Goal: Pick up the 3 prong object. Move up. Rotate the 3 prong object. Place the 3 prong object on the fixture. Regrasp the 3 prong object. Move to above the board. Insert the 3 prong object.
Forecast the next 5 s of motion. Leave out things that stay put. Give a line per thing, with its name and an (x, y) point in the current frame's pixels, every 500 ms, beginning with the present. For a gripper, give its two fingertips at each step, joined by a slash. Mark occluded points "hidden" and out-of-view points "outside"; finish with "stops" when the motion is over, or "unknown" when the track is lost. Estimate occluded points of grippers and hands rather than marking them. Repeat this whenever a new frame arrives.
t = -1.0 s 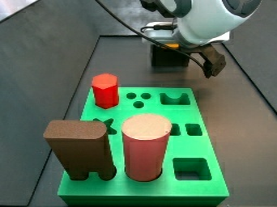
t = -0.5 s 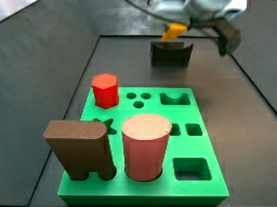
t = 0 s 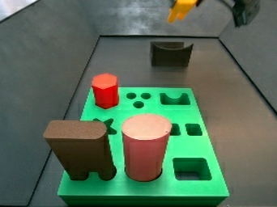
orange three-prong peg: (183, 8) (183, 0) hidden hidden (147, 0) (138, 4) (144, 25) (149, 45) (143, 59) (137, 72) (135, 72)
gripper: (191, 7)/(178, 7) outside outside outside outside outside (166, 13)/(144, 8) (160, 55)/(144, 46) (157, 72)/(147, 62) (141, 78)/(135, 67) (137, 77)/(130, 67)

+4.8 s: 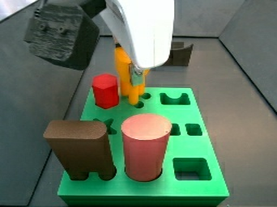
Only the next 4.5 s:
orange three-prong peg: (132, 73) (140, 72) (143, 74) (140, 76) (139, 75) (141, 74) (143, 75) (142, 75) (138, 76) (135, 77)
gripper: (135, 78)/(128, 67) (144, 76)/(135, 67) (147, 78)/(139, 68) (140, 82)/(133, 71) (142, 80)/(135, 70) (142, 78)/(135, 67) (145, 81)/(139, 69) (142, 82)/(136, 71) (141, 82)/(135, 71) (133, 85)/(127, 74)

